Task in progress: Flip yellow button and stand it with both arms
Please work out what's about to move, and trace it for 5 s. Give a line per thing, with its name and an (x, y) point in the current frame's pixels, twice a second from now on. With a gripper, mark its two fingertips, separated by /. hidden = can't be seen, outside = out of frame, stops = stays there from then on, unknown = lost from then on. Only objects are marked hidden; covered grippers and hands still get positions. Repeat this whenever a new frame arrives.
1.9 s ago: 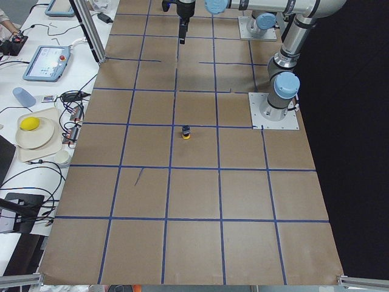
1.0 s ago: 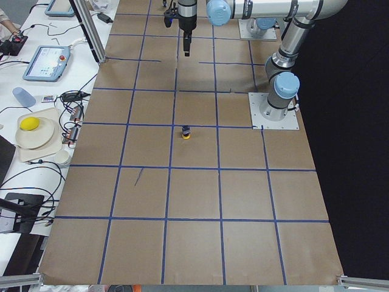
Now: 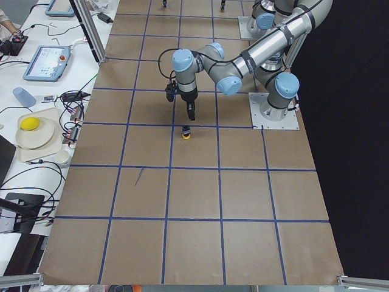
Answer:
yellow push button with black body: (186, 132) (186, 132) (186, 132) (186, 132) (186, 132) (186, 122) hidden hidden hidden (176, 22) (178, 8)
robot's left gripper: (193, 121)/(193, 107) (191, 134)/(191, 121) (188, 137)/(188, 124) (187, 136)/(186, 125) (187, 134)/(186, 129) (186, 124)/(185, 119) (189, 97)/(188, 91) (184, 67)/(184, 60) (177, 42)/(178, 36) (176, 31)/(176, 25) (178, 17)/(179, 12)

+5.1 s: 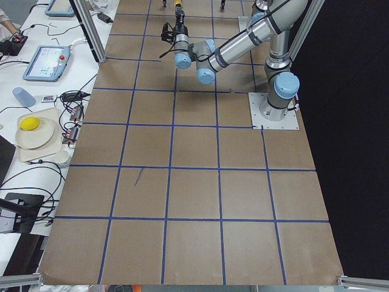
robot's left gripper: (178, 16)/(179, 10) (181, 9)/(182, 4) (182, 5)/outside (183, 3)/outside (182, 2)/outside (183, 2)/outside (182, 8)/outside (181, 15)/outside (173, 30)/(176, 13) (166, 46)/(169, 30) (169, 54)/(172, 42)

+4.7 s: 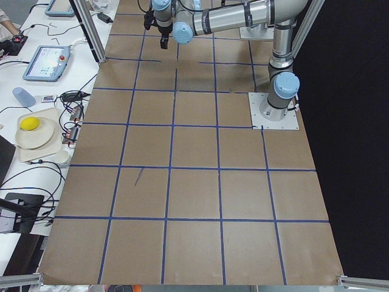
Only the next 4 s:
robot's left gripper: (166, 50)/(170, 35) (171, 54)/(173, 41) (178, 45)/(181, 33) (182, 43)/(185, 31) (184, 41)/(186, 30) (183, 42)/(185, 30) (185, 44)/(187, 32) (187, 48)/(189, 36) (187, 47)/(189, 35)

